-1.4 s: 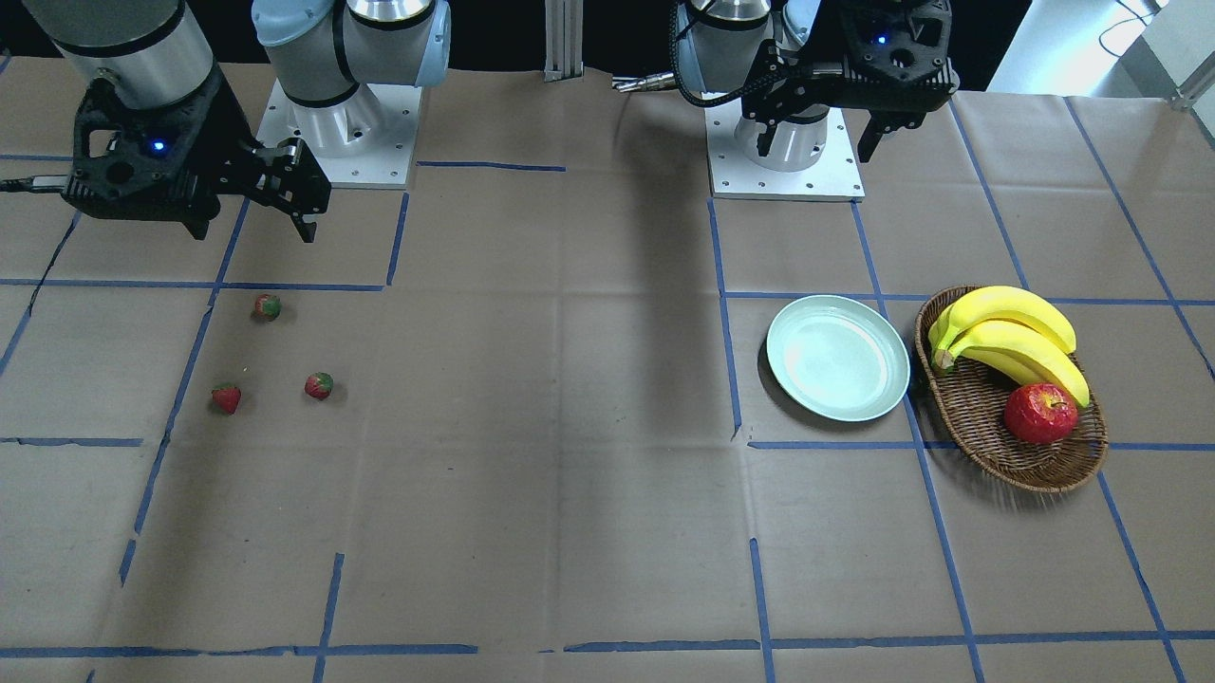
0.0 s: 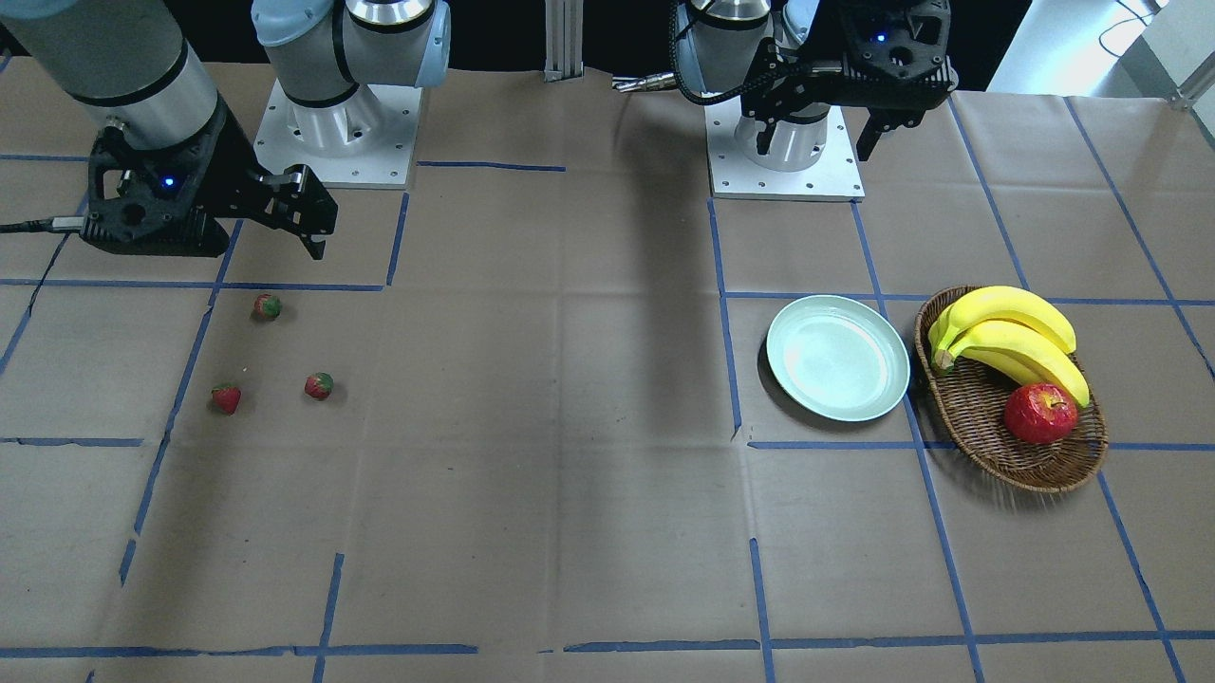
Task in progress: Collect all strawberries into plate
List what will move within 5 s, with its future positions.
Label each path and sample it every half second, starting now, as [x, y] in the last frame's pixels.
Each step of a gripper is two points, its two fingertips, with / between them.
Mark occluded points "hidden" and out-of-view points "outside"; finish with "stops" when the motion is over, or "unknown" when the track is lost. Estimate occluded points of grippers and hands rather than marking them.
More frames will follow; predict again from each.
red strawberry with green top: [319, 385] [319, 385] [319, 385] [319, 385] hidden hidden hidden hidden [418, 381] hidden hidden
robot's left gripper: [857, 155]/[766, 149] [857, 154]/[766, 148] [857, 154]/[766, 149] [854, 154]/[764, 148] [853, 154]/[764, 148] [853, 154]/[763, 148] [853, 154]/[763, 148] [853, 153]/[763, 147] [853, 153]/[763, 147] [849, 153]/[760, 148] [835, 170]/[748, 164]
robot's right gripper: [313, 261]/[218, 259] [276, 333]/[189, 327] [322, 365]/[250, 359] [349, 379]/[282, 372] [348, 382]/[295, 377] [339, 396]/[305, 392] [336, 397]/[308, 395] [366, 396]/[337, 394] [513, 387]/[485, 384] [587, 422]/[560, 418] [587, 444]/[542, 436]

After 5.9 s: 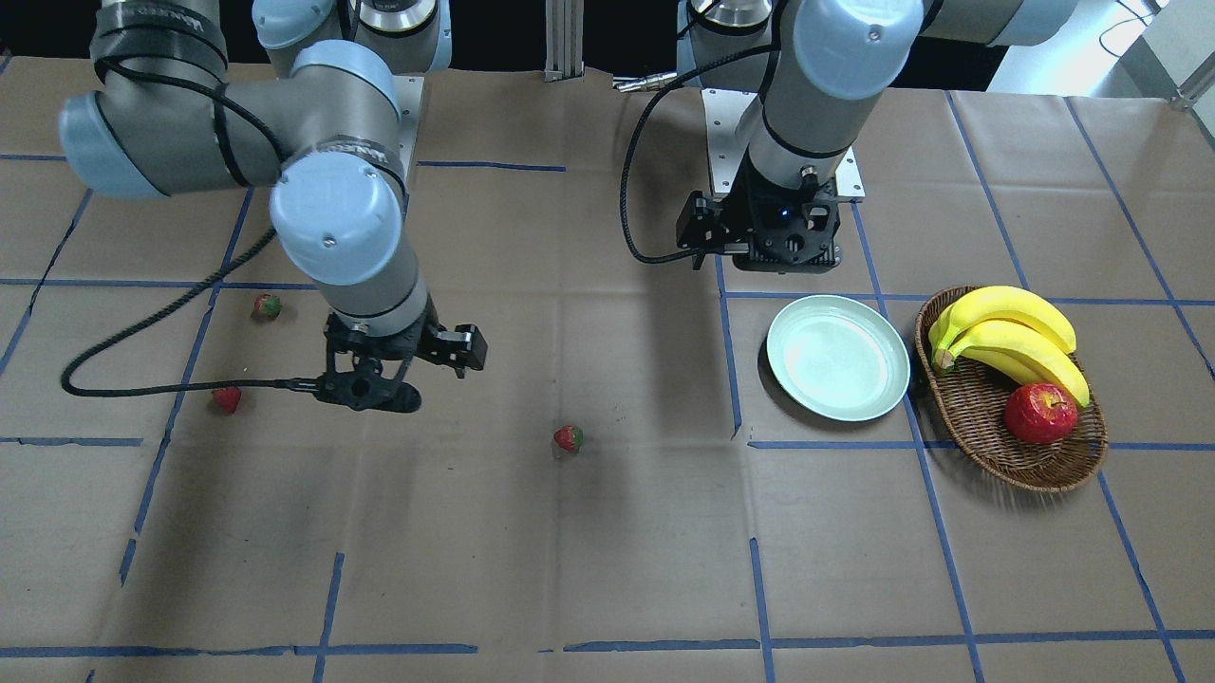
strawberry with large green cap: [266, 305] [266, 305] [266, 305] [266, 305] [266, 305] [266, 305] [255, 310] [234, 319] [218, 326] hidden hidden
robot's left gripper: [779, 264]/[701, 260] [683, 364]/[610, 354] [633, 421]/[564, 413] [621, 435]/[555, 431] [601, 440]/[539, 439] [590, 440]/[539, 439] [579, 441]/[554, 440] [662, 426]/[635, 424] [793, 384]/[767, 381] [852, 365]/[826, 362] [875, 364]/[850, 361]
robot's right gripper: [463, 371]/[386, 361] [338, 307]/[262, 303] [293, 275]/[222, 275] [300, 296]/[233, 297] [306, 312]/[241, 314] [301, 310]/[239, 312] [287, 312]/[262, 312] [265, 324]/[240, 324] [247, 351]/[220, 350] [392, 411]/[365, 409] [542, 420]/[517, 418]

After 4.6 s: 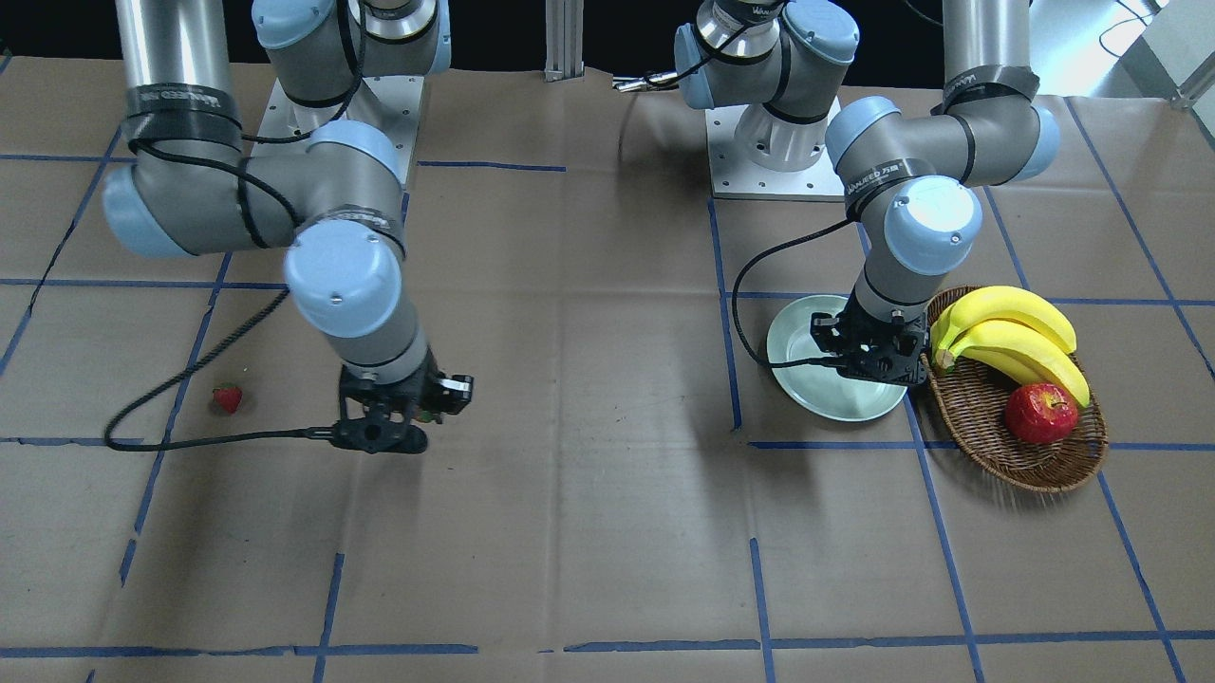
robot's left gripper: [860, 365]/[835, 362] [875, 364]/[849, 360] [890, 364]/[832, 356] [889, 365]/[827, 357] [837, 367]/[773, 361] [727, 366]/[661, 362] [639, 406]/[571, 401] [608, 432]/[541, 428] [597, 433]/[531, 427] [589, 434]/[538, 431] [574, 436]/[549, 434]
robot's right gripper: [429, 415]/[403, 413] [555, 422]/[530, 420] [574, 428]/[549, 426] [592, 429]/[528, 425] [520, 406]/[442, 403] [343, 393]/[260, 392] [218, 371]/[138, 375] [244, 388]/[172, 391] [259, 396]/[190, 400] [249, 397]/[211, 399] [231, 401]/[206, 402]

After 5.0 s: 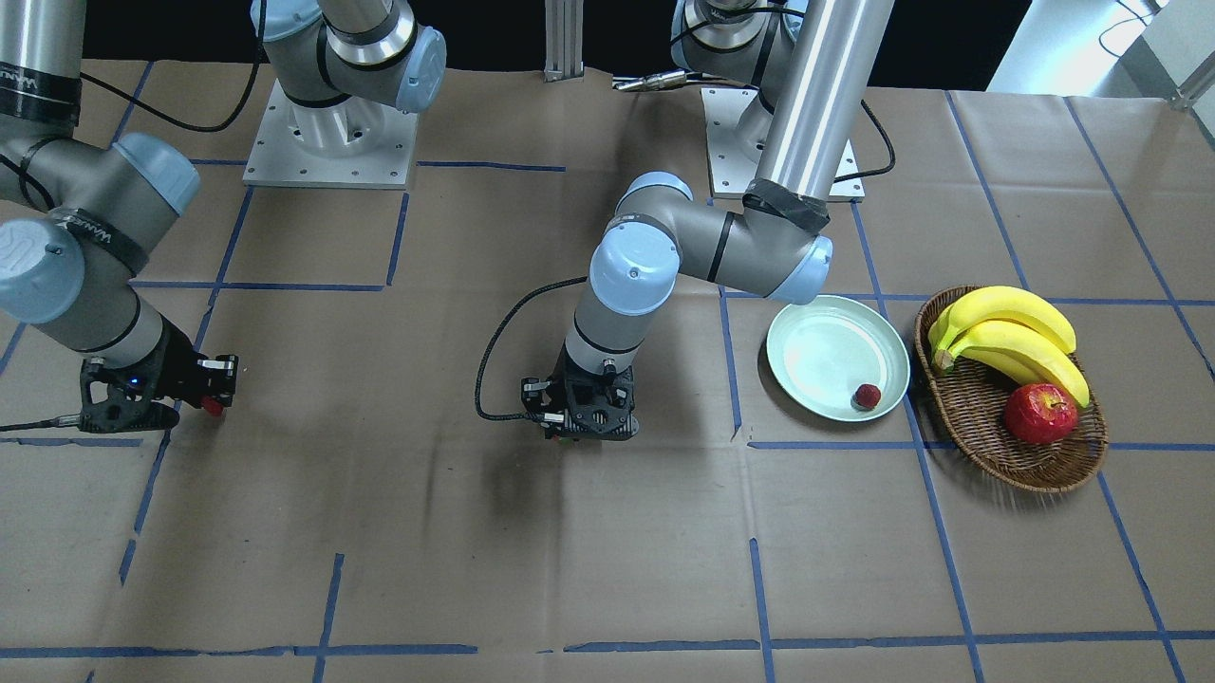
red strawberry: [213, 402] [271, 404] [330, 405] [401, 408] hidden hidden hidden hidden [573, 438] stops
robot's left gripper: [574, 436]/[549, 434] [626, 418]/[602, 416] [794, 369]/[770, 366] [861, 355]/[837, 352] [879, 353]/[825, 346] [866, 357]/[809, 348] [826, 363]/[771, 353] [735, 362]/[675, 357] [643, 401]/[577, 399] [614, 427]/[548, 425] [602, 437]/[555, 436]
robot's right gripper: [229, 401]/[204, 402] [198, 399]/[171, 401] [307, 403]/[280, 404] [501, 410]/[476, 409] [584, 428]/[561, 427] [590, 435]/[556, 432] [574, 423]/[501, 415] [450, 342]/[364, 334] [366, 241]/[276, 241] [355, 232]/[266, 232] [343, 232]/[253, 230]

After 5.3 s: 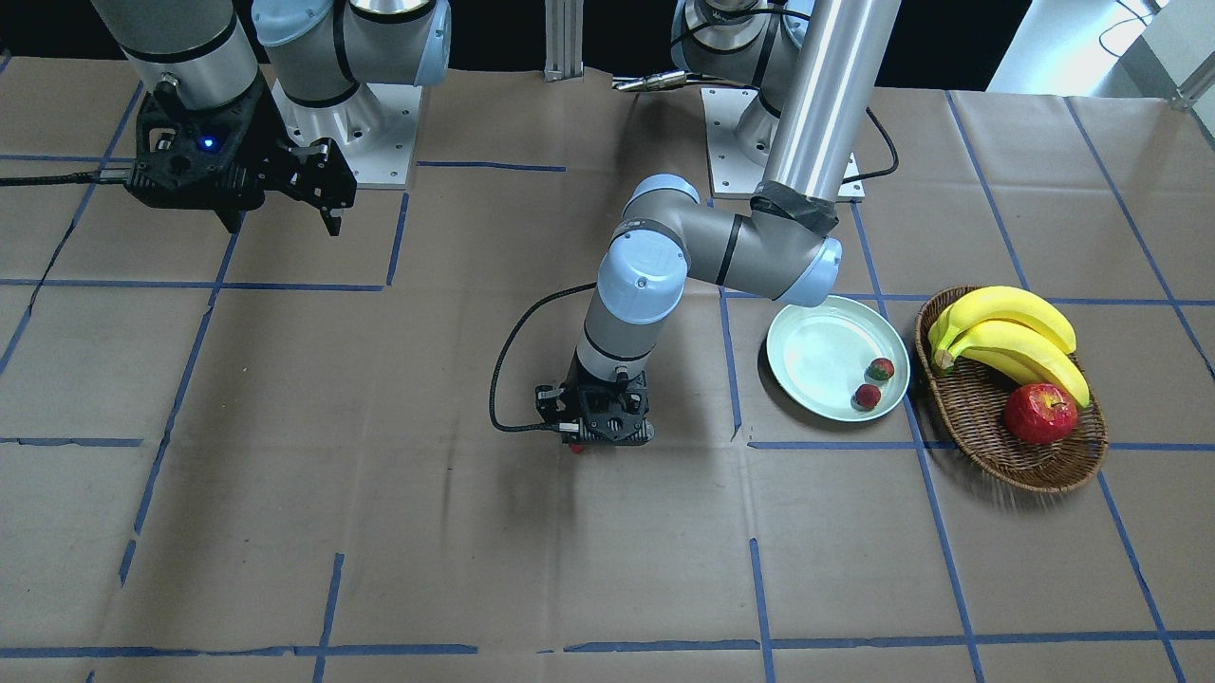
red strawberry: [573, 438] [642, 412] [691, 393] hidden hidden [845, 321] stops
robot's left gripper: [592, 438]/[563, 438] [647, 418]/[623, 417] [782, 354]/[759, 351] [820, 336]/[796, 332] [832, 334]/[772, 326] [812, 308]/[745, 303] [809, 210]/[726, 201] [819, 188]/[730, 172] stops
robot's right gripper: [336, 232]/[244, 229] [336, 230]/[244, 227] [335, 228]/[243, 225] [336, 220]/[243, 218] [338, 219]/[245, 217] [339, 218]/[246, 216] [335, 204]/[241, 202] stops

